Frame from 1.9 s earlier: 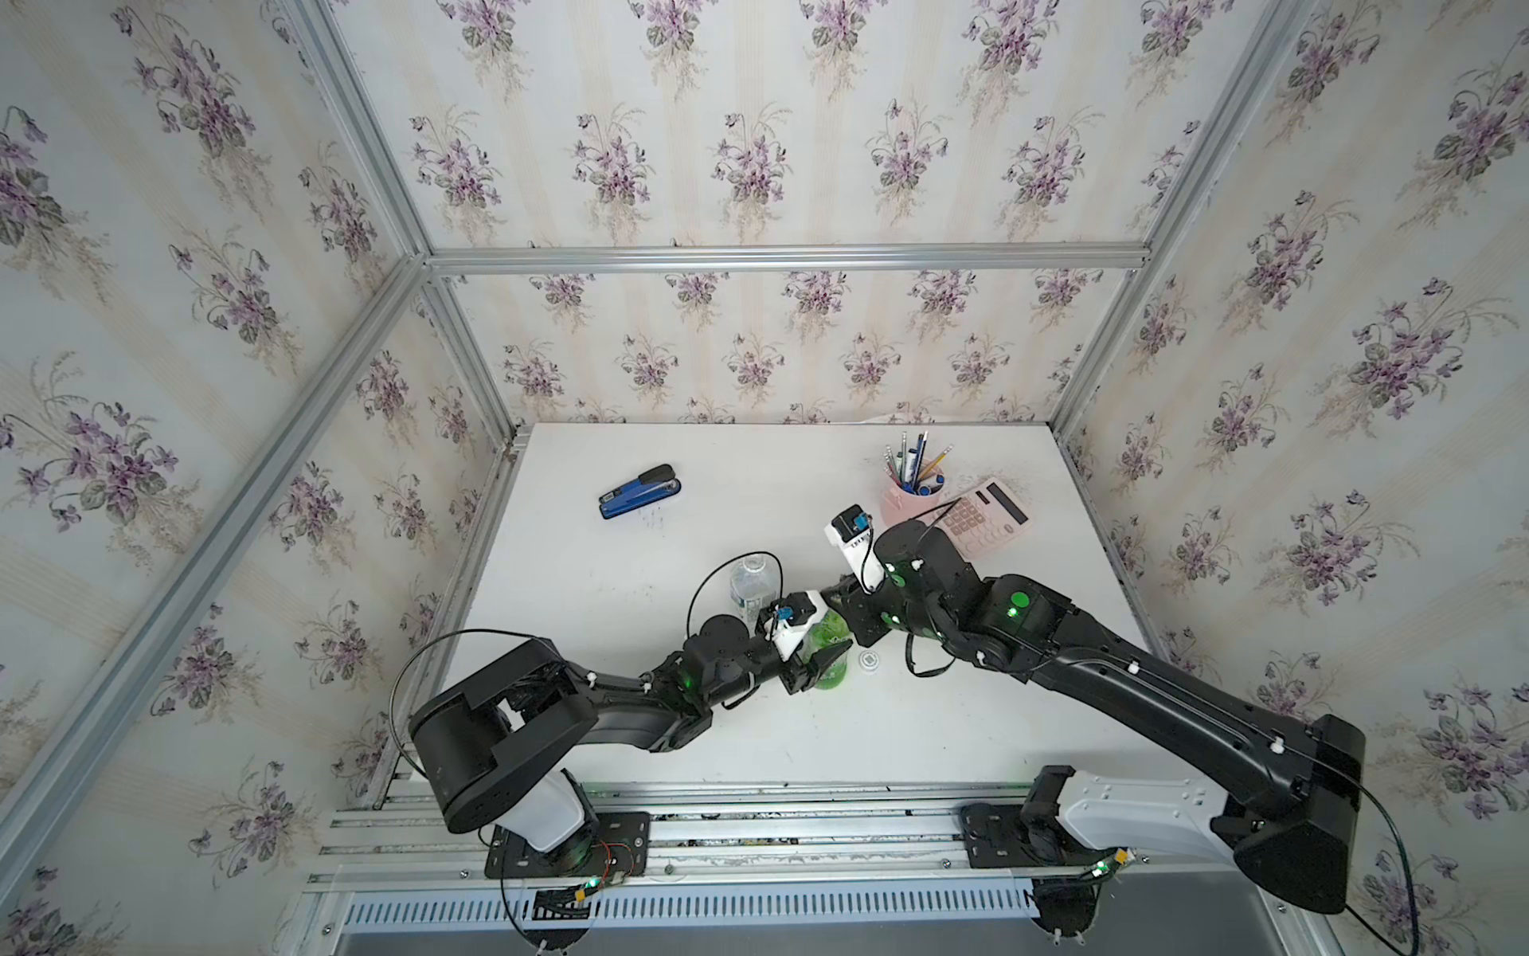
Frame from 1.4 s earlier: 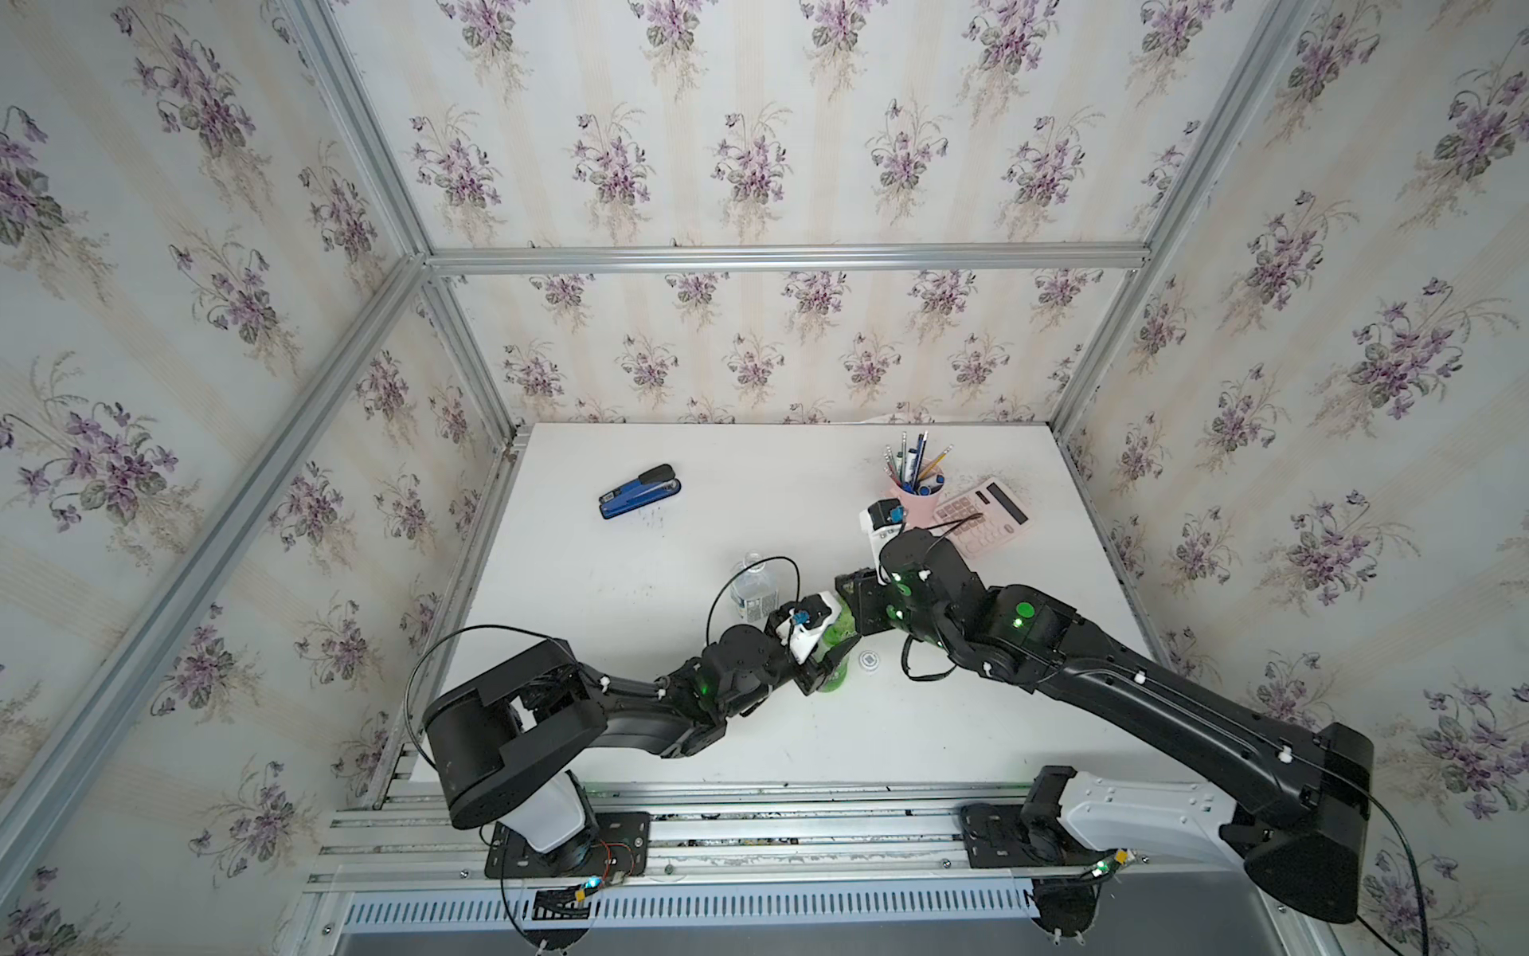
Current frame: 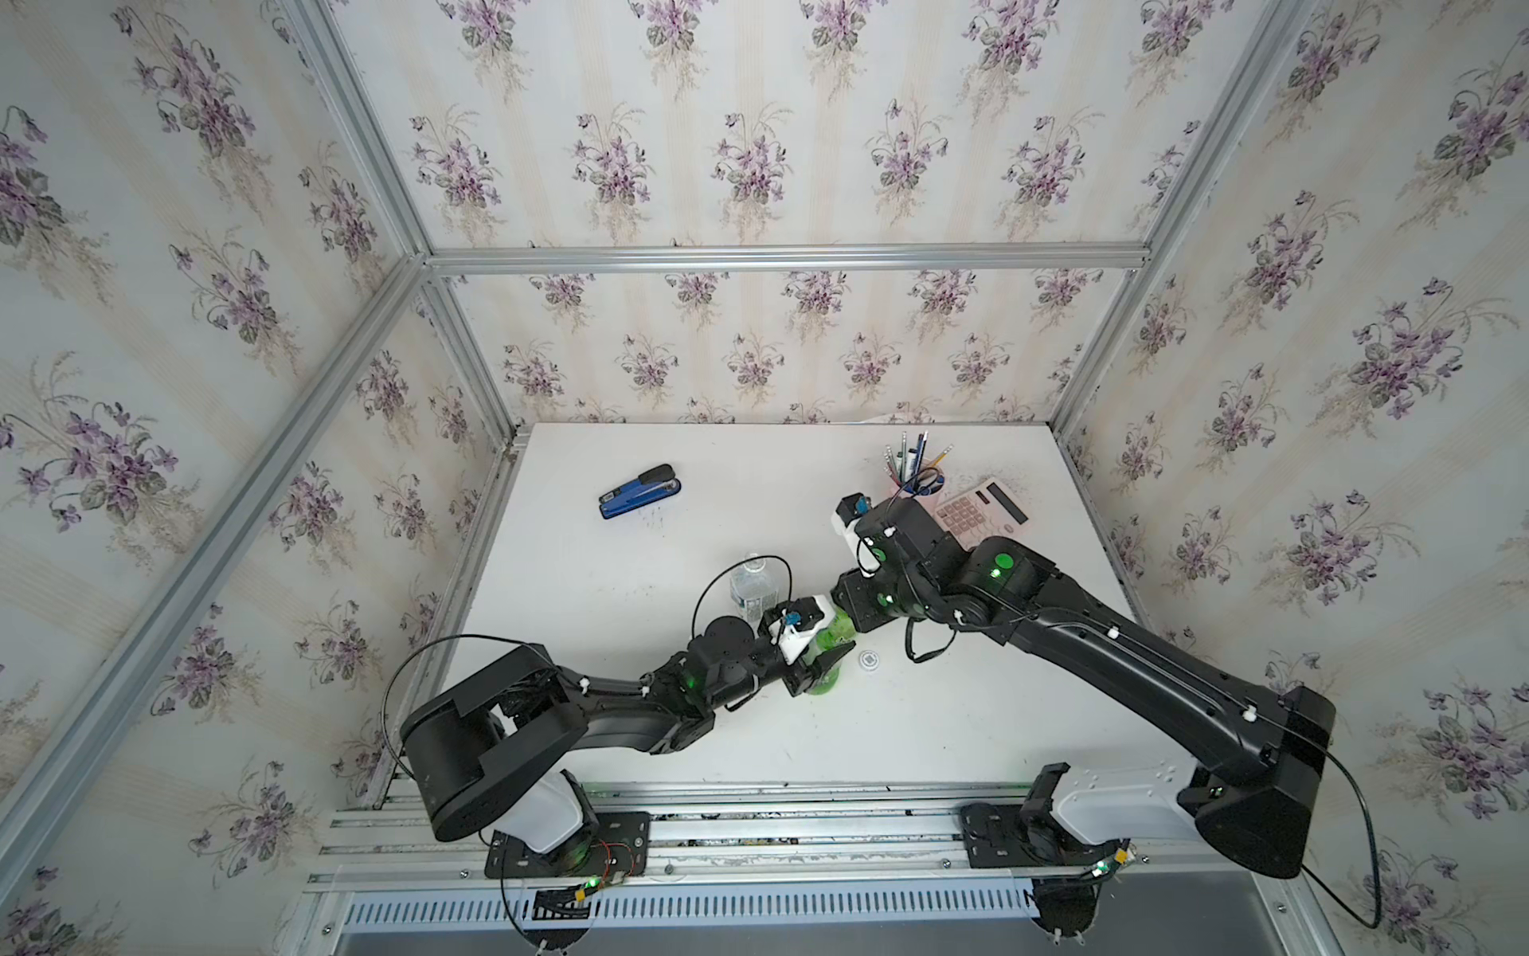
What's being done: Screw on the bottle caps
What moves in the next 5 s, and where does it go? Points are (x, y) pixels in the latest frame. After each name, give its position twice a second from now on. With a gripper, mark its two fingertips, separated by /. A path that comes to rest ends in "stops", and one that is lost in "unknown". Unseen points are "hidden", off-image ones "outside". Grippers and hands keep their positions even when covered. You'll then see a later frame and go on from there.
green plastic bottle: (827, 650) (815, 649) (807, 651) (807, 652) (807, 644) (806, 643) (803, 641) (805, 639) (799, 632) (790, 631) (780, 631)
yellow bottle cap: hidden hidden (852, 598) (849, 598) (844, 594) (843, 591) (839, 588) (842, 586) (839, 580) stops
robot's left gripper: (830, 608)/(852, 643) (819, 598)/(835, 635) (826, 608)/(834, 648) (822, 607)/(834, 645) (817, 603)/(835, 640) (815, 604)/(834, 640) (814, 601)/(834, 638) (815, 601)/(835, 637) (813, 591)/(827, 627) (813, 588)/(819, 626) (805, 594)/(810, 633)
robot's right gripper: (837, 594)/(854, 587) (837, 586)/(849, 576) (839, 601)/(843, 585) (832, 604)/(840, 575) (836, 570)/(865, 555) (835, 584)/(862, 579) (828, 584)/(850, 580) (833, 580)/(847, 577) (831, 573)/(842, 566) (832, 575)/(836, 562) (826, 580)/(827, 565)

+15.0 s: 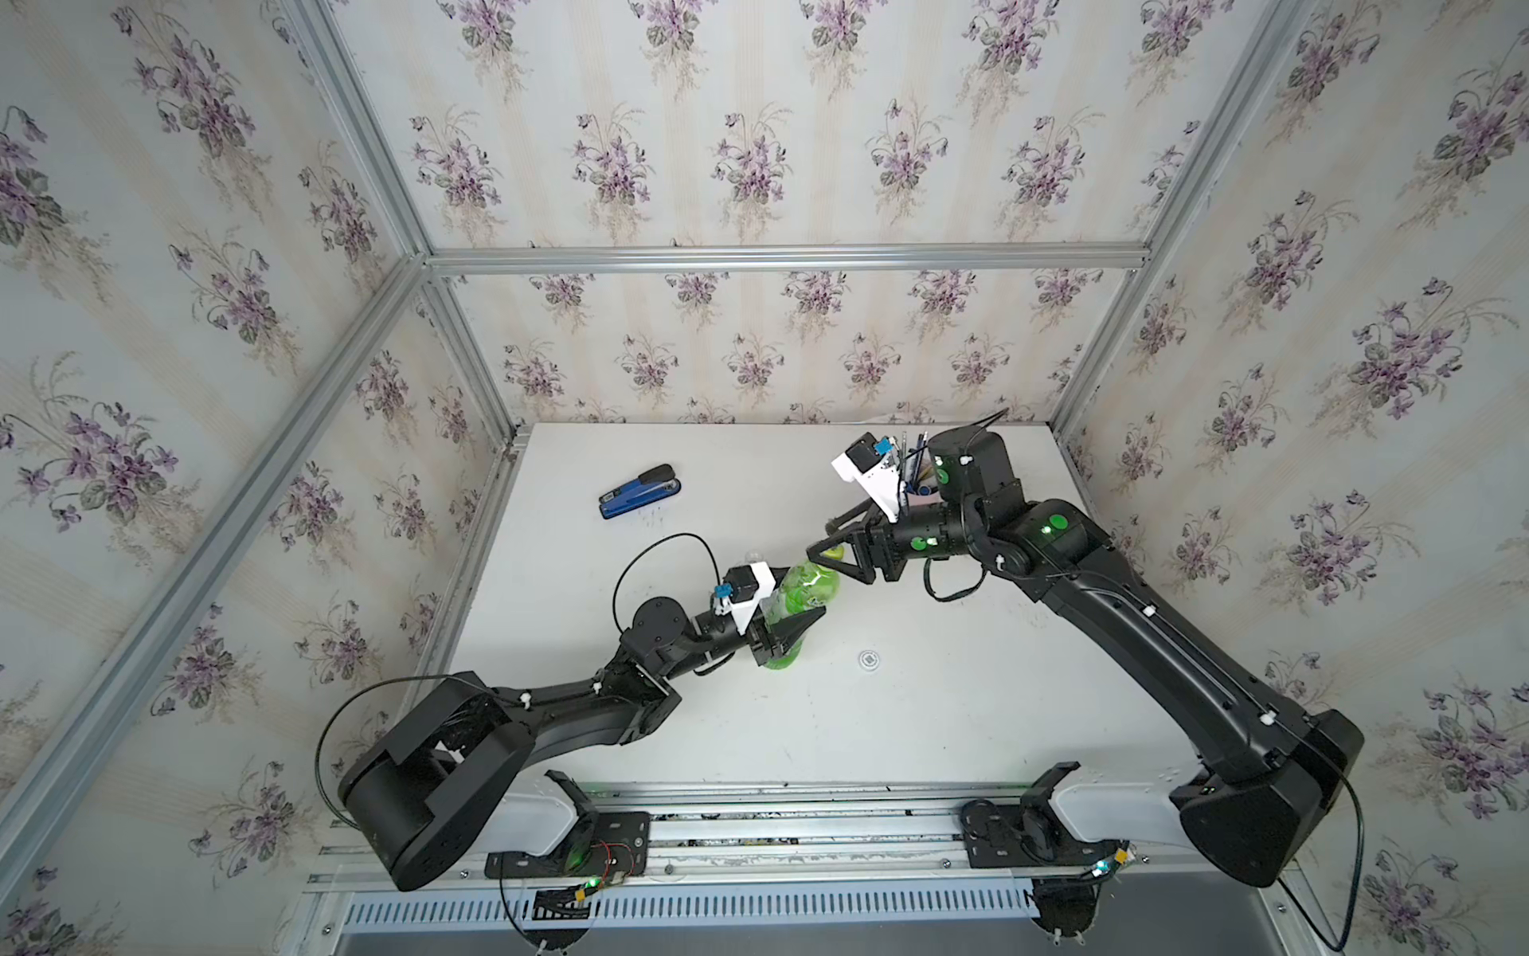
robot's right gripper: (810, 553)/(827, 531) (817, 535)/(836, 516) (821, 540)/(839, 523) (818, 535)/(835, 518) (825, 520)/(843, 502) (820, 524)/(827, 516) (819, 527)/(825, 521) stops

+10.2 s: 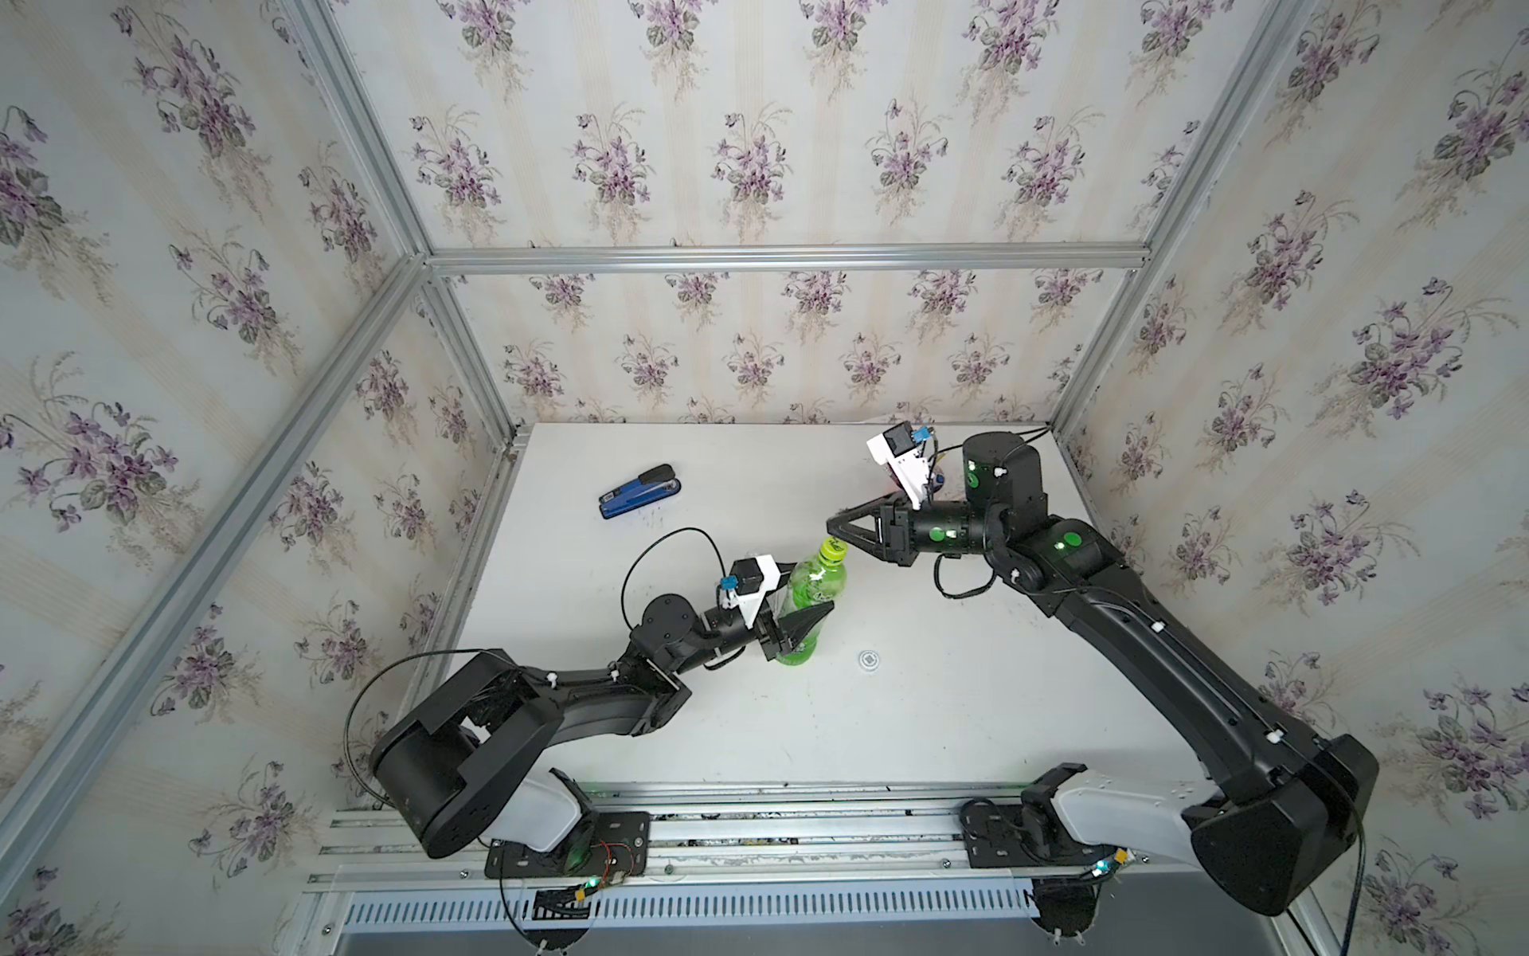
yellow bottle cap: (834, 547) (831, 547) (829, 545) (827, 543) (828, 546) (830, 550) (832, 555) (834, 564) (832, 574) (827, 582) hidden
robot's left gripper: (812, 566)/(832, 603) (812, 566)/(832, 603) (811, 564)/(832, 601) (808, 560)/(829, 596) (805, 557)/(828, 591) (811, 565)/(832, 601) (812, 569)/(832, 605) (811, 573)/(830, 610) (796, 577)/(814, 617) (797, 585)/(810, 627) (802, 592)/(813, 636)
robot's right gripper: (829, 526)/(835, 521) (826, 530)/(831, 526) (827, 534)/(832, 530) (833, 536)/(837, 532) (826, 559)/(831, 553) (830, 531)/(838, 522) (823, 540)/(831, 532) (836, 525)/(848, 512) (861, 557)/(883, 515) (857, 582)/(856, 527) (847, 613)/(839, 570)

